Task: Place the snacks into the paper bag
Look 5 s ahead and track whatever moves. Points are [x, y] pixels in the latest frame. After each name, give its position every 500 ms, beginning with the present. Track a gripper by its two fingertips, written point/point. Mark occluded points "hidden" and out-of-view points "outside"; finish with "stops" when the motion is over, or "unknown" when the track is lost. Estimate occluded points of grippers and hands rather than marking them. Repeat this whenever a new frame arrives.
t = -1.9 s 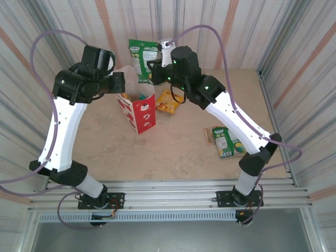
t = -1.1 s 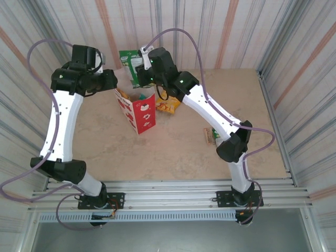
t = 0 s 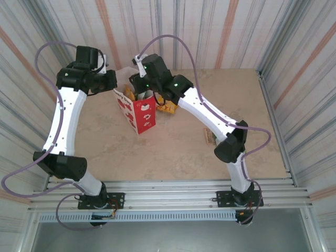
green snack bag: [229, 142] [229, 142] [229, 142] [229, 142] [229, 142] [224, 139] [215, 138] stops
small orange-edged snack packet: [212, 135] [212, 135] [212, 135] [212, 135] [212, 135] [209, 135] [201, 134] stops
robot's left gripper: [114, 83]/[115, 83] [111, 87]/[117, 86] [124, 84]/[135, 84] [166, 93]/[177, 96] [199, 115]/[207, 119] [203, 118]/[212, 121] [200, 120]/[208, 123] [206, 124]/[211, 126] [210, 129]/[214, 130] [204, 124]/[211, 126] [203, 125]/[210, 127]
robot's right gripper: [131, 80]/[139, 77] [164, 93]/[173, 91] [205, 107]/[214, 108] [228, 124]/[234, 130] [237, 137]/[243, 147] [232, 144]/[237, 153] [220, 134]/[227, 141] [229, 129]/[235, 135] [227, 127]/[233, 133] [220, 129]/[227, 134] [218, 135]/[223, 138]

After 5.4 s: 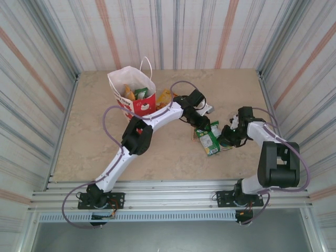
green snack bag: [213, 138] [214, 138] [211, 132] [206, 130] [201, 127] [199, 124] [201, 118] [187, 99] [164, 79] [147, 70] hidden
robot's left gripper: [204, 128]/[210, 130] [208, 128]/[210, 129] [208, 122]/[209, 123] [200, 110]/[201, 111] [191, 119]/[191, 120] [195, 118]/[195, 119] [189, 104]/[192, 113] [149, 82]/[161, 87] [112, 84]/[128, 83] [110, 88]/[125, 86] [111, 90]/[125, 87]
robot's right gripper: [217, 140]/[220, 142] [217, 140]/[219, 142] [219, 126]/[225, 130] [217, 116]/[226, 117] [205, 123]/[213, 119] [199, 132]/[204, 127] [202, 129]/[203, 127] [193, 104]/[195, 103] [164, 84]/[167, 83] [151, 73]/[153, 72] [136, 80]/[139, 79]

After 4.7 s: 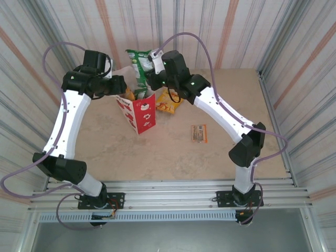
green snack bag: [142, 69] hidden hidden hidden hidden hidden hidden hidden hidden [122, 94] [122, 94]
yellow snack bag: [169, 101] [169, 101] [169, 101] [169, 101] [169, 101] [169, 101] [167, 101] [167, 101] [175, 101] [172, 79] [148, 68]
robot's left gripper: [111, 89]/[125, 87] [110, 89]/[124, 87] [112, 90]/[126, 88] [138, 90]/[151, 93] [150, 93]/[162, 97] [148, 89]/[160, 93] [146, 87]/[159, 90] [145, 87]/[158, 90] [141, 90]/[154, 93] [120, 89]/[135, 91] [89, 92]/[105, 89]
robot's right gripper: [145, 75]/[148, 74] [132, 82]/[140, 77] [137, 83]/[146, 78] [167, 98]/[176, 96] [182, 101]/[190, 105] [171, 97]/[179, 102] [172, 103]/[179, 108] [175, 105]/[176, 106] [182, 106]/[183, 107] [186, 87]/[187, 87] [158, 67]/[159, 67]

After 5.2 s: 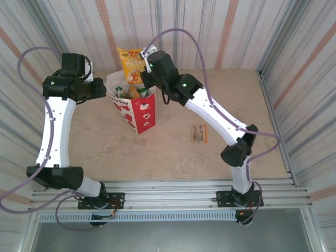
yellow snack bag: [134, 66] [130, 80] [130, 91] stops
small orange-edged snack packet: [199, 133] [199, 133] [199, 133] [199, 133] [199, 133] [199, 133] [199, 133] [199, 133] [199, 133] [198, 129] [182, 86]
robot's left gripper: [94, 92]/[105, 90] [105, 89]/[106, 89] [104, 89]/[105, 88] [98, 86]/[107, 84] [106, 86]/[106, 86] [105, 94]/[105, 94] [106, 96]/[106, 96] stops
robot's right gripper: [146, 69]/[147, 68] [141, 79]/[142, 78] [135, 82]/[142, 77] [140, 81]/[148, 77] [140, 81]/[148, 77] [165, 97]/[175, 94] [193, 128]/[203, 128] [189, 137]/[199, 136] [193, 137]/[197, 137] [194, 132]/[195, 132] [181, 96]/[182, 96]

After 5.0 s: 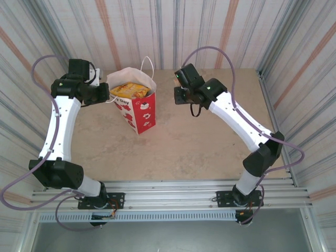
green snack bag: hidden hidden hidden [122, 94] [122, 94] [122, 94] [125, 96] [159, 94] [173, 101] stops
yellow snack bag: [130, 91] [130, 91] [129, 91] [131, 92] [132, 92] [132, 92] [135, 93] [165, 95] [179, 106] [181, 109] [181, 109]
small orange-edged snack packet: [182, 86] [154, 58] [131, 74] [128, 88] [127, 94] [127, 94] [129, 97] [158, 97] [172, 106] [173, 109] [173, 109]
red and white paper bag: [134, 100] [134, 100] [134, 100] [134, 100] [134, 100] [134, 100] [137, 100] [165, 102] [178, 111] stops
robot's left gripper: [108, 96]/[108, 96] [108, 95]/[108, 95] [108, 94]/[108, 94] [108, 94]/[108, 94] [109, 94]/[109, 94] [109, 94]/[109, 94] [113, 88]/[113, 88] [138, 78]/[138, 78] [153, 88]/[162, 91] [121, 84]/[143, 90] [104, 120]/[123, 122]
robot's right gripper: [181, 96]/[182, 96] [154, 72]/[155, 72] [134, 84]/[135, 83] [130, 90]/[138, 86] [149, 74]/[159, 71] [145, 71]/[155, 69] [148, 70]/[148, 70] [181, 70]/[181, 70] [196, 96]/[204, 94] [222, 99]/[238, 98] [227, 126]/[245, 128]

